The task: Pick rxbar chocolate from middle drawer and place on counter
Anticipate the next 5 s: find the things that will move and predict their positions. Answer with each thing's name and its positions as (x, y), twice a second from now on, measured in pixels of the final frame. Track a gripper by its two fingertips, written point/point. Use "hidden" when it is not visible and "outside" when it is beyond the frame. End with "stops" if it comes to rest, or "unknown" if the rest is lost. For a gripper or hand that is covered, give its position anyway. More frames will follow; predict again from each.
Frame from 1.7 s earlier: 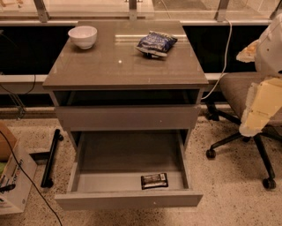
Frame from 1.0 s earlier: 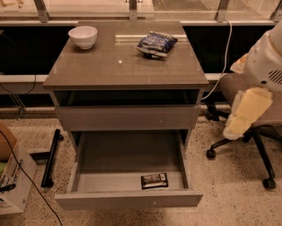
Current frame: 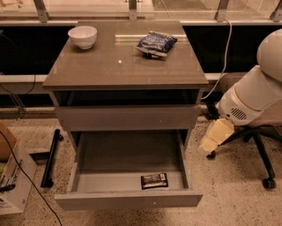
yellow-fingered robot gripper: (202, 152)/(218, 108) (194, 148)/(214, 111) (178, 148)/(203, 119) (165, 150)/(192, 127) (163, 152)/(191, 132) (160, 156)/(189, 142) (156, 159)/(187, 151) (152, 162)/(187, 156) (149, 163)/(185, 158) (144, 165)/(182, 160) (138, 166)/(176, 163)

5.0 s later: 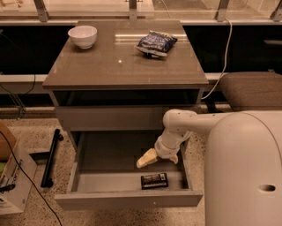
black RXBAR chocolate bar: (154, 181) (154, 181) (154, 181) (154, 181) (154, 181) (151, 181) (140, 181) (137, 181) stops
yellow-fingered robot gripper: (138, 166)/(176, 163) (138, 168)/(176, 170) (138, 170)/(175, 175) (138, 171)/(175, 179) (137, 171)/(175, 181) (145, 178)/(171, 182) (152, 181)/(155, 183) (149, 181)/(152, 184) (151, 178)/(154, 181) (146, 178)/(155, 180) (135, 177)/(159, 181)

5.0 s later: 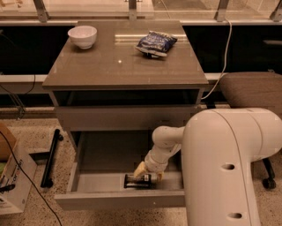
yellow-fingered robot gripper: (135, 177)/(159, 181) (126, 175)/(162, 181) (119, 173)/(159, 181) (119, 176)/(158, 181) (119, 179)/(157, 182) (123, 180)/(154, 182) (127, 180)/(152, 182) (130, 181)/(150, 182) stops

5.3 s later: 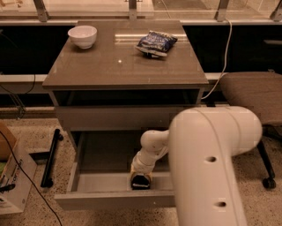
black RXBAR chocolate bar: (141, 182) (140, 168) (151, 155) (160, 149) (164, 142) (165, 135) (166, 127) (164, 101) (161, 71) (155, 56) (149, 50)
yellow-fingered robot gripper: (131, 180)/(151, 181) (131, 165)/(149, 169) (143, 151)/(159, 156) (152, 146)/(166, 150) (155, 139)/(168, 143) (155, 132)/(168, 135) (156, 125)/(169, 127) (153, 99)/(166, 101) (150, 68)/(163, 70) (145, 53)/(157, 55) (140, 47)/(152, 49)

